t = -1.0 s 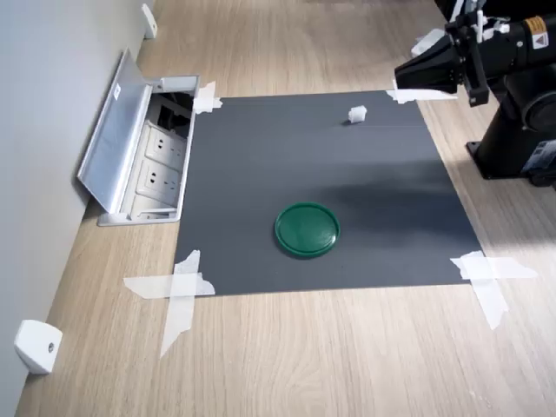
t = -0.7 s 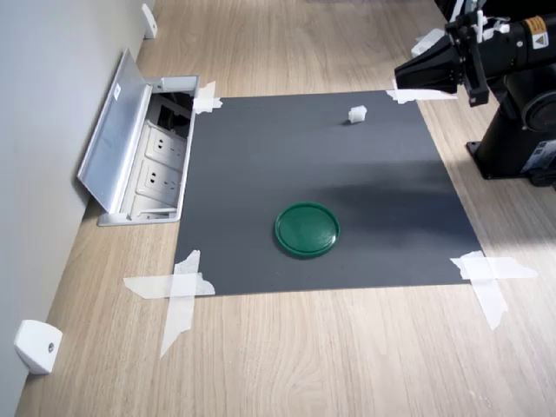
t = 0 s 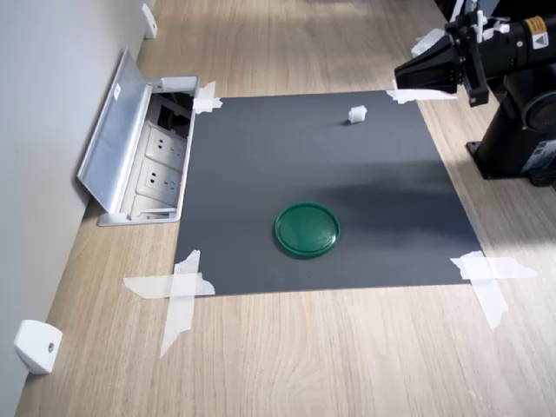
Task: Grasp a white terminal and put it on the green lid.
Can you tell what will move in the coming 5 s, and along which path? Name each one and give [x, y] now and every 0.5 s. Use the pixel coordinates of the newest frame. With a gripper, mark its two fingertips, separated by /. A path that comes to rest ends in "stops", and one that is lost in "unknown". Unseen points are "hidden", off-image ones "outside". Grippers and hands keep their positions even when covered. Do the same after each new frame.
black robot gripper: [394, 70]/[398, 87] [394, 70]/[398, 87] [388, 60]/[394, 76] [390, 62]/[400, 81] [391, 64]/[406, 86] [386, 70]/[402, 93] [370, 81]/[385, 101] [354, 92]/[368, 109] [350, 104]/[363, 117] [354, 109]/[362, 116] [356, 102]/[362, 109]

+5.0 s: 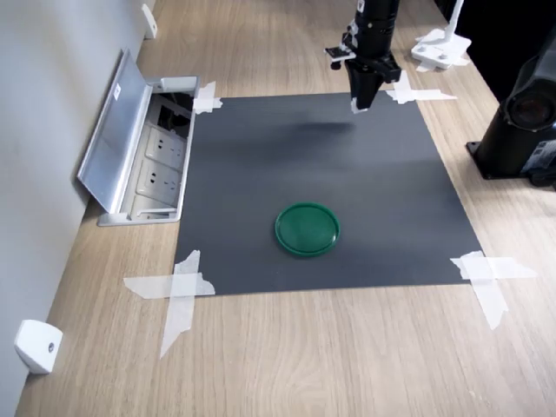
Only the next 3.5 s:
white terminal: [360, 104] [351, 145] [311, 191] [305, 205] stops
black robot gripper: [356, 102]/[362, 109] [348, 141]/[357, 149] [309, 189]/[317, 196] [296, 200]/[316, 214] [285, 165]/[303, 182] [312, 133]/[325, 151] [345, 103]/[352, 120] [377, 72]/[380, 89]

